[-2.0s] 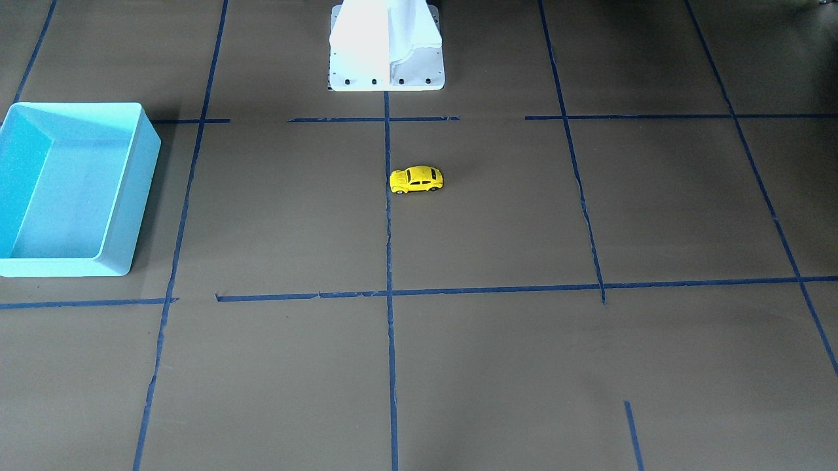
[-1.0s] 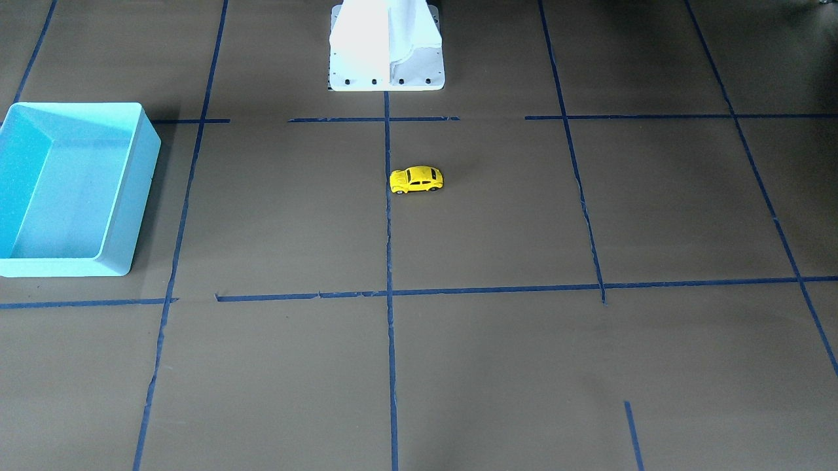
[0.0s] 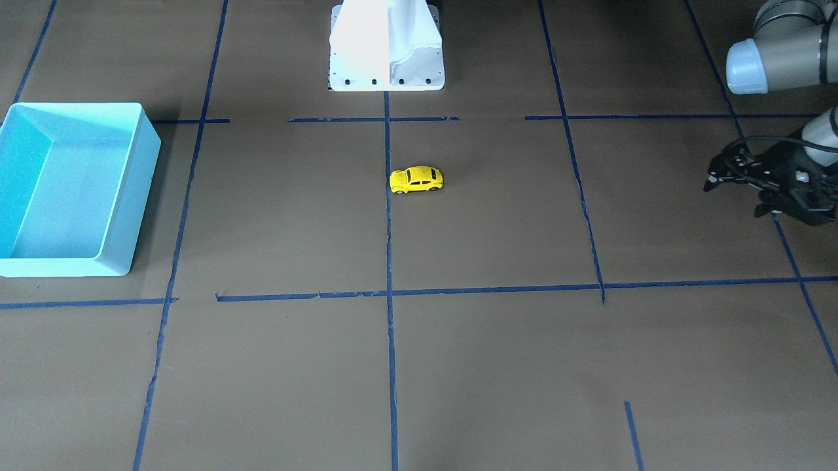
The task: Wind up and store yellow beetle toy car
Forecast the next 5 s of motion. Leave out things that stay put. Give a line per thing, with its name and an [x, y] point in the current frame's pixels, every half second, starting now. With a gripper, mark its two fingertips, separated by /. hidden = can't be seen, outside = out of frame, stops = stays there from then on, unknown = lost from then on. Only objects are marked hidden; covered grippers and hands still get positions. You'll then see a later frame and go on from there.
yellow beetle toy car: [416, 179] [416, 179] [416, 179] [416, 179] [416, 179] [416, 179] [416, 179] [414, 181] [407, 186] [400, 191] [394, 199]
robot's left gripper: [757, 213]/[709, 189] [626, 226]/[588, 192] [480, 203]/[457, 163] [377, 180]/[361, 137] [365, 169]/[359, 128] [387, 186]/[385, 147] [408, 198]/[404, 161] [410, 204]/[406, 169] [406, 196]/[403, 174] [391, 197]/[392, 177] [379, 226]/[381, 205]

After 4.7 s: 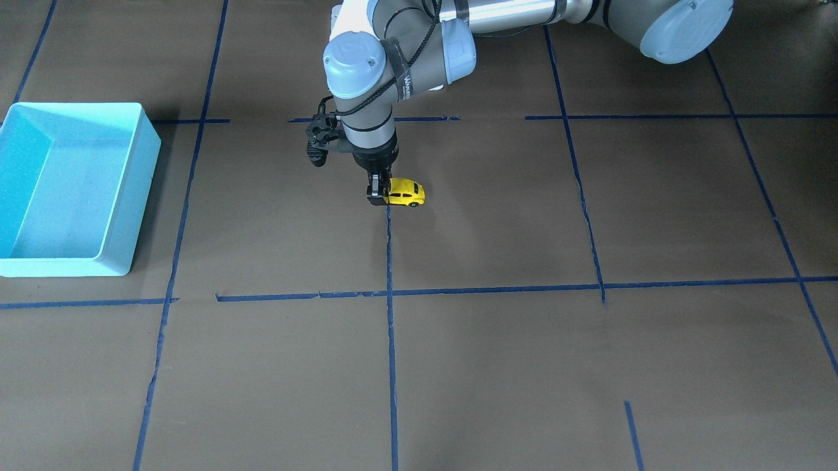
yellow beetle toy car: [398, 192] [392, 203] [386, 214] [382, 219] [380, 220] [381, 217] [383, 214] [384, 213] [387, 214] [389, 216] [397, 217]
robot's left gripper: [385, 204]/[386, 184] [378, 232]/[380, 211] [373, 230]/[376, 209] [367, 230]/[370, 209] [369, 233]/[372, 212] [370, 232]/[373, 212] [372, 229]/[375, 208] [371, 222]/[373, 200] [372, 222]/[375, 201] [375, 225]/[378, 204] [384, 227]/[386, 205]

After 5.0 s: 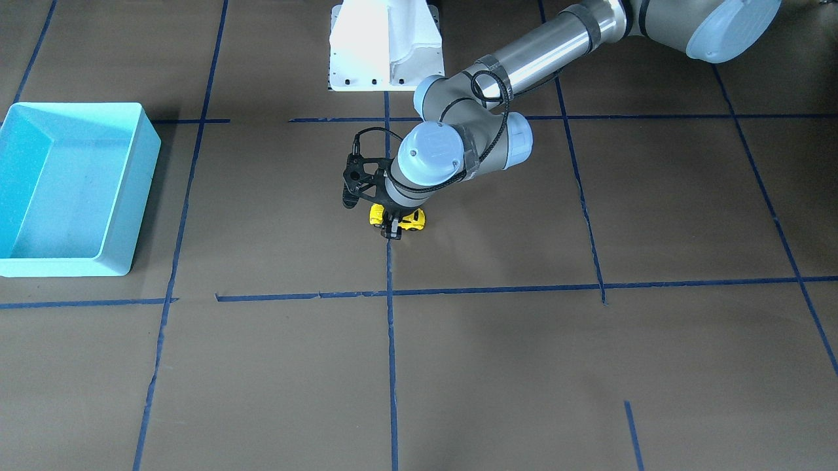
yellow beetle toy car: [397, 217] [412, 219] [424, 220] [430, 219] [407, 215] [323, 204] [275, 199] [227, 194] [179, 188] stops
robot's left gripper: [384, 227]/[386, 205] [398, 228]/[399, 207] [415, 230]/[417, 209] [426, 230]/[428, 209] [428, 237]/[432, 198] [432, 241]/[435, 199] [452, 255]/[452, 212] [511, 271]/[500, 226] [569, 286]/[549, 242] [665, 295]/[632, 253] [816, 266]/[761, 240]

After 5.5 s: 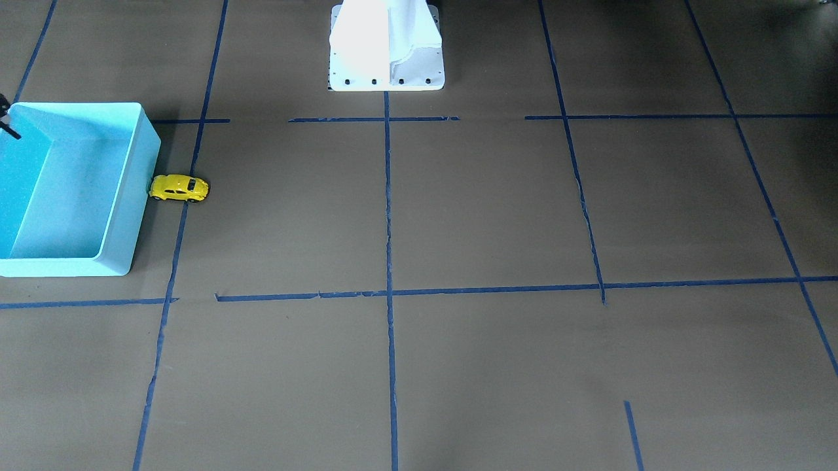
yellow beetle toy car: [179, 188] [179, 188] [179, 188] [179, 188] [179, 188] [179, 188] [168, 184] [134, 169] [99, 154] [86, 169] [72, 183]
robot's right gripper: [18, 137]/outside [100, 135]/[58, 174] [153, 149]/[123, 187] [177, 160]/[155, 197] [181, 166]/[164, 203] [183, 172]/[167, 209] [182, 184]/[175, 202] [172, 158]/[162, 177] [103, 148]/[95, 168] [61, 156]/[56, 178] [61, 181]/[55, 202]

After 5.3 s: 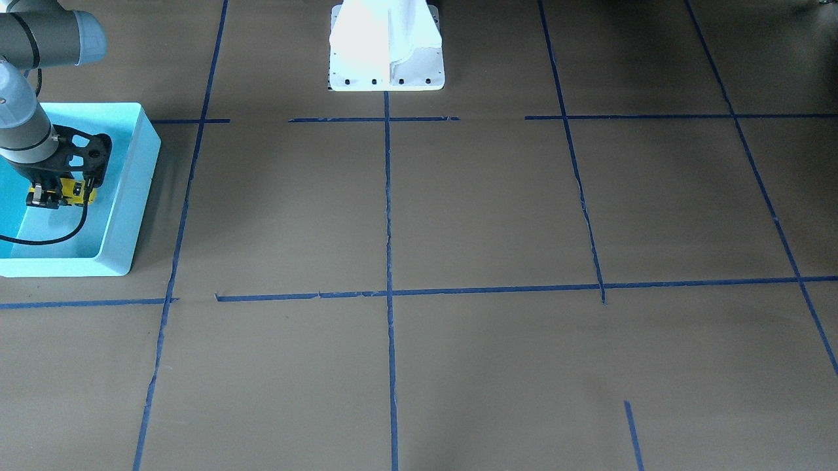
yellow beetle toy car: [63, 192] [70, 196] [76, 199] [81, 201] stops
robot's right gripper: [63, 186]/[57, 206] [69, 192]/[63, 212] [78, 192]/[72, 213] [82, 189]/[73, 218] [79, 167]/[65, 208] [10, 145]/outside outside outside outside outside outside

